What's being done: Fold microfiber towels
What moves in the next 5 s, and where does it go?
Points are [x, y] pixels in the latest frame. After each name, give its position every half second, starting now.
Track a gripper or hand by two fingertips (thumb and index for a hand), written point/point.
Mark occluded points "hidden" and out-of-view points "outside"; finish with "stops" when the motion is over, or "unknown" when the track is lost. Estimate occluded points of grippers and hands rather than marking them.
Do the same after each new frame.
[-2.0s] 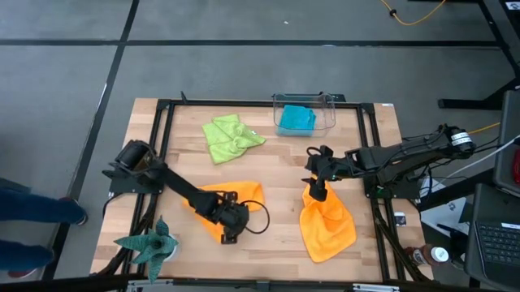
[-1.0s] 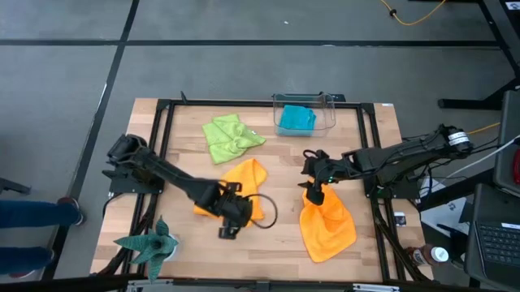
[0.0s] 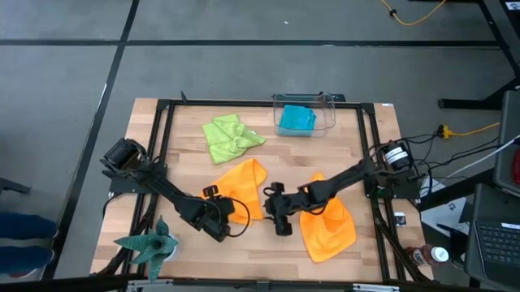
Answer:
orange microfiber towel: [236, 193] [236, 193] [236, 193] [236, 193] [236, 193] [236, 193] [247, 192] [253, 183] [254, 167] [243, 139] [246, 169]
robot's left gripper: [227, 204]/[230, 213] [227, 205]/[230, 213] [227, 207]/[229, 215] [228, 209]/[230, 217] [227, 208]/[228, 216] [227, 213]/[227, 213] [214, 192]/[214, 192] [227, 188]/[227, 188] [215, 145]/[215, 145] [205, 121]/[205, 121] [214, 199]/[214, 199]
robot's right gripper: [265, 219]/[263, 208] [261, 223]/[259, 213] [259, 220]/[258, 211] [259, 216]/[259, 215] [259, 216]/[259, 216] [260, 215]/[260, 215] [280, 183]/[280, 183] [303, 153]/[303, 153] [304, 125]/[304, 125] [293, 111]/[293, 111] [295, 176]/[295, 176]

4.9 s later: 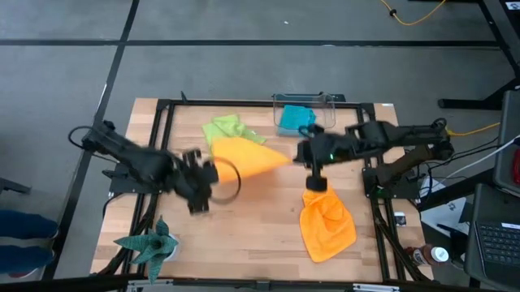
orange microfiber towel: [245, 160] [248, 198] [248, 205] [246, 203] [246, 203] [245, 202] [244, 202] [235, 196] [225, 193] [225, 195] [221, 198]
robot's left gripper: [212, 182]/[212, 182] [212, 234]/[212, 234] [215, 220]/[215, 220] [211, 194]/[211, 194] [211, 185]/[212, 190] [216, 193]/[217, 199] [241, 213]/[242, 218] [209, 199]/[209, 204] [235, 188]/[236, 193] [250, 213]/[251, 217] [232, 236]/[233, 239]
robot's right gripper: [294, 164]/[294, 164] [293, 216]/[293, 216] [284, 202]/[284, 202] [277, 183]/[277, 182] [276, 183]/[278, 175] [281, 189]/[282, 180] [295, 177]/[297, 169] [300, 176]/[303, 168] [299, 176]/[302, 167] [301, 180]/[303, 172] [292, 200]/[290, 191]

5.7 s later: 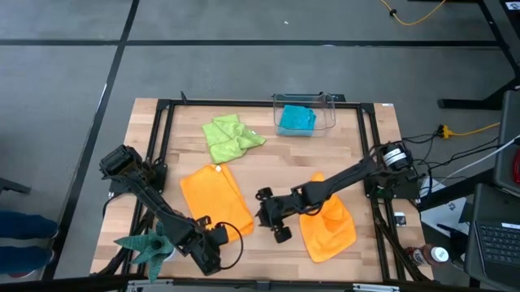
orange microfiber towel: [216, 204] [216, 204] [216, 204] [216, 204] [217, 203] [219, 203] [237, 201] [248, 209] [250, 205] [250, 196] [249, 193]
robot's left gripper: [219, 246]/[220, 251] [215, 244]/[217, 254] [215, 243]/[216, 253] [216, 242]/[217, 252] [217, 241]/[218, 251] [224, 237]/[224, 240] [234, 230]/[234, 230] [243, 246]/[243, 246] [238, 239]/[238, 239] [229, 203]/[229, 203] [223, 190]/[223, 190]
robot's right gripper: [259, 225]/[256, 217] [253, 231]/[250, 223] [253, 233]/[248, 222] [250, 233]/[244, 223] [255, 228]/[251, 218] [255, 221]/[254, 218] [272, 224]/[272, 224] [277, 239]/[277, 239] [269, 221]/[269, 220] [262, 185]/[262, 184] [257, 179]/[257, 177]

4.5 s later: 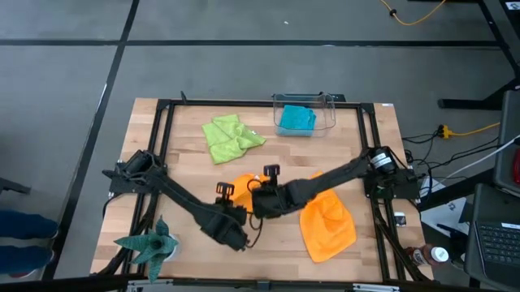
orange microfiber towel: [250, 196] [249, 193] [248, 191] [246, 191] [246, 191] [246, 191] [246, 191] [246, 191] [248, 186] [259, 168] [283, 136]
robot's left gripper: [229, 203]/[229, 203] [223, 190]/[223, 190] [223, 180]/[222, 186] [210, 173]/[210, 180] [206, 170]/[209, 177] [209, 171]/[212, 177] [210, 175]/[212, 182] stops
robot's right gripper: [262, 185]/[262, 184] [257, 179]/[257, 177] [258, 179]/[258, 170] [291, 172]/[291, 163] [312, 191]/[310, 182] [267, 219]/[264, 210] [249, 213]/[247, 202] [249, 212]/[247, 197] [250, 194]/[250, 193] [257, 172]/[257, 171] [286, 120]/[286, 120]

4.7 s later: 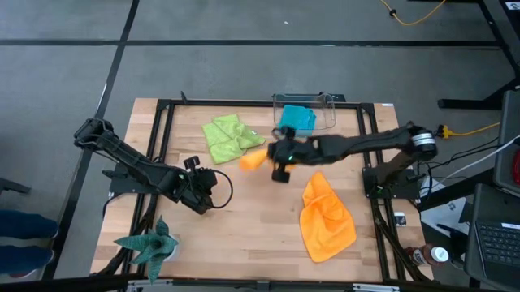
orange microfiber towel: [267, 160] [293, 121] [303, 109] [305, 105] [304, 110] [301, 117] stops
human hand: outside outside [345, 282]/[347, 275] [342, 274]/[346, 265] [340, 276]/[342, 268] [338, 282]/[339, 275] outside outside outside outside outside
robot's right gripper: [268, 153]/[268, 152] [294, 107]/[295, 106] [302, 100]/[303, 99] [303, 95]/[303, 94] [305, 94]/[305, 93] [300, 116]/[300, 109] [292, 123]/[293, 117] [285, 157]/[284, 151] [313, 195]/[311, 188] [321, 191]/[321, 184] [322, 180]/[325, 173]

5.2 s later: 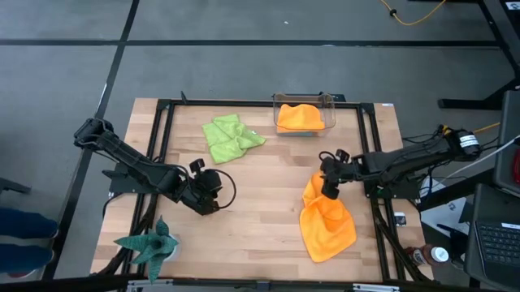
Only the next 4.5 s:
orange microfiber towel: [327, 220] [327, 220] [327, 220] [324, 217] [316, 204] [282, 187] [279, 186] [277, 185] [273, 188] [268, 204]
robot's left gripper: [220, 180]/[223, 187] [221, 181]/[223, 188] [221, 181]/[223, 188] [221, 181]/[223, 188] [223, 182]/[225, 189] [248, 184]/[250, 192] [260, 198]/[261, 206] [282, 191]/[284, 198] [254, 188]/[257, 195] [240, 221]/[239, 226]
robot's right gripper: [320, 177]/[323, 171] [319, 176]/[321, 170] [318, 179]/[318, 173] [313, 175]/[314, 169] [297, 165]/[297, 165] [277, 158]/[277, 157] [276, 149]/[276, 149] [278, 151]/[278, 151] [304, 160]/[304, 160] [293, 178]/[293, 177]

